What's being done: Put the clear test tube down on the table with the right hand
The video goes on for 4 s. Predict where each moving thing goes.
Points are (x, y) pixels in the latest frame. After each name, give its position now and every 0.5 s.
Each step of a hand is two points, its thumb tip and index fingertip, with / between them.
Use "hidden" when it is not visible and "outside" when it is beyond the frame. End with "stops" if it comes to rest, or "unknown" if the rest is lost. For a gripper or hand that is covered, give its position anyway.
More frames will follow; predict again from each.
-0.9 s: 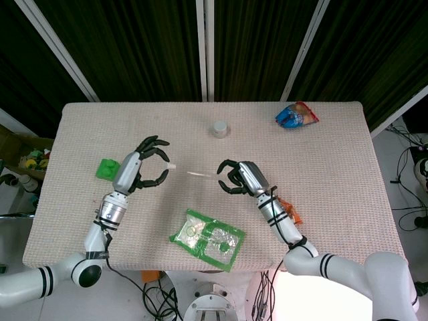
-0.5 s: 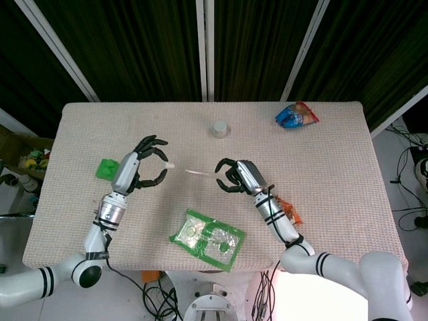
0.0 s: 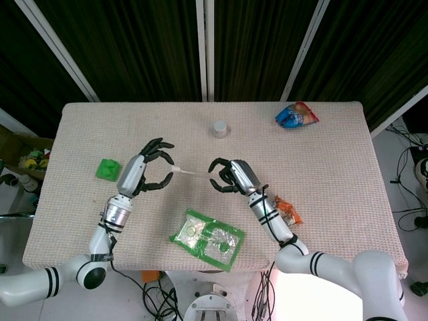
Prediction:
clear test tube: (209, 175) (207, 175) (205, 175) (205, 175) (206, 175) (216, 169) (216, 171) (218, 175) (218, 175)
small white stopper: (176, 169) (176, 170) (177, 171) (177, 171) (178, 171) (186, 166) (187, 171) (189, 177) (190, 179)
left robot hand: (172, 173)/(173, 164) (172, 174)/(174, 165) (173, 174)/(174, 166) (173, 175)/(174, 166) (173, 176)/(173, 150) (159, 173)/(154, 140) (152, 175)/(147, 141) (144, 175)/(138, 141) (85, 180)/(82, 149)
right robot hand: (210, 179)/(209, 172) (208, 179)/(206, 172) (206, 179)/(205, 171) (205, 179)/(204, 171) (207, 179)/(205, 171) (217, 173)/(216, 165) (216, 174)/(216, 167) (219, 176)/(216, 156) (272, 169)/(272, 139)

